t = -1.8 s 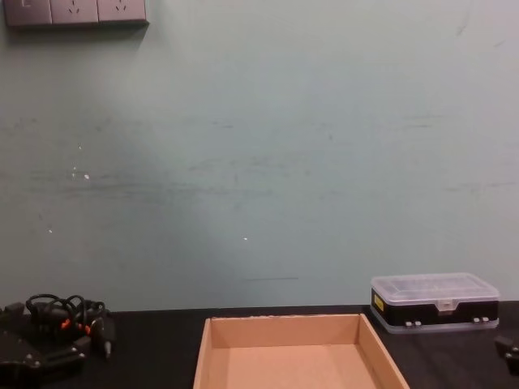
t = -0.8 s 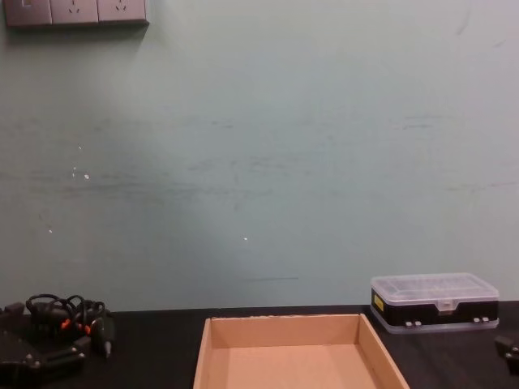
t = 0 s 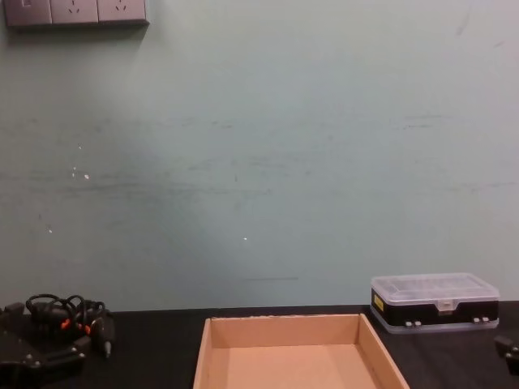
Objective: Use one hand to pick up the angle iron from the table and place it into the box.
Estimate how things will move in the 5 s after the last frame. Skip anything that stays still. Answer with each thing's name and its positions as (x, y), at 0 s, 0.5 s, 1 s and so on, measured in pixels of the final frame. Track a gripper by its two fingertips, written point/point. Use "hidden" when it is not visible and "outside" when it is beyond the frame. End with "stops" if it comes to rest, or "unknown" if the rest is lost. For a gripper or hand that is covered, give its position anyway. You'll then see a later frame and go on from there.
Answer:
robot's right gripper: (503, 346)/outside (496, 330)/outside (505, 304)/outside outside outside outside/(511, 387) outside outside outside outside outside

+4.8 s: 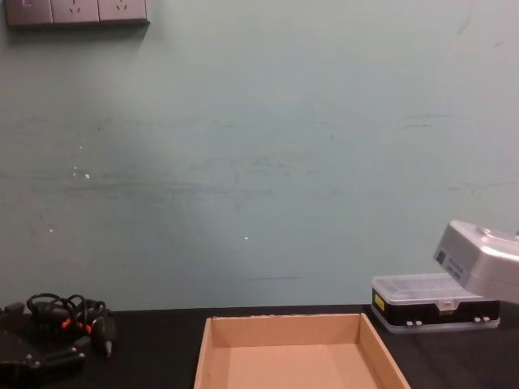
silver angle bracket: hidden hidden hidden hidden (405, 375) (369, 317) (340, 317) (334, 355) (338, 375) (339, 383) (339, 383)
robot's right gripper: outside outside outside outside outside/(401, 376) (378, 323)/(381, 290) (340, 330)/(351, 303) (333, 368)/(345, 341) (333, 382)/(345, 354) (329, 381)/(353, 331) (346, 325)/(372, 270)

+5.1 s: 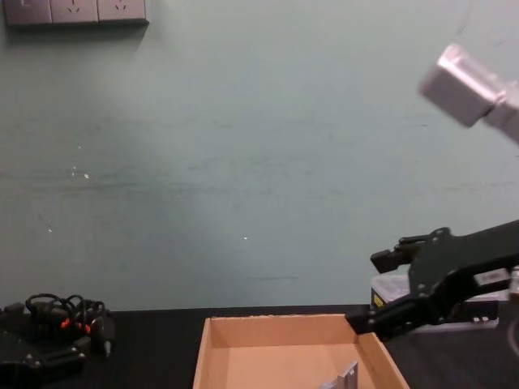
silver angle bracket: hidden hidden hidden hidden hidden hidden hidden hidden hidden (324, 359) (292, 348)
robot's right gripper: (354, 323)/(377, 265) outside/(395, 327) outside outside outside outside outside outside outside (325, 365)/(337, 337) (281, 352)/(296, 330)

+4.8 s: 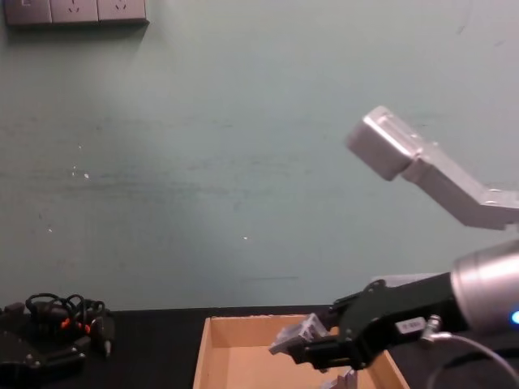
silver angle bracket: (302, 340) (277, 358) (271, 375) (286, 387) stops
robot's right gripper: (297, 352)/(311, 328) (270, 368)/(286, 346) (265, 387)/(281, 364) outside/(290, 360) (269, 342)/(309, 299) (302, 337)/(339, 286) outside/(332, 387) outside outside outside outside

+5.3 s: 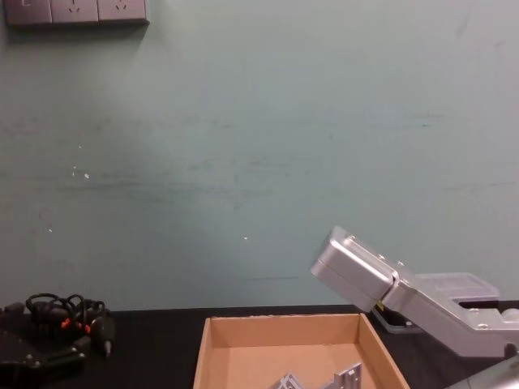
silver angle bracket: hidden hidden (290, 303) (301, 297) (310, 309) (313, 335) (316, 361) stops
robot's right gripper: outside outside (265, 360)/(279, 332) (297, 285)/(316, 267) (288, 310)/(308, 297) (296, 330)/(317, 317) (298, 339)/(319, 326) (282, 342)/(324, 315) (290, 292)/(338, 264) (369, 280)/(419, 251) (413, 287)/(465, 258)

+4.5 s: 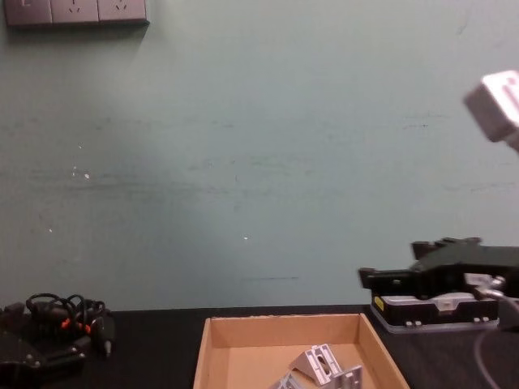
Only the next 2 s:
robot's right gripper: (369, 280)/(419, 251) (413, 287)/(465, 258) (409, 287)/(461, 258) stops

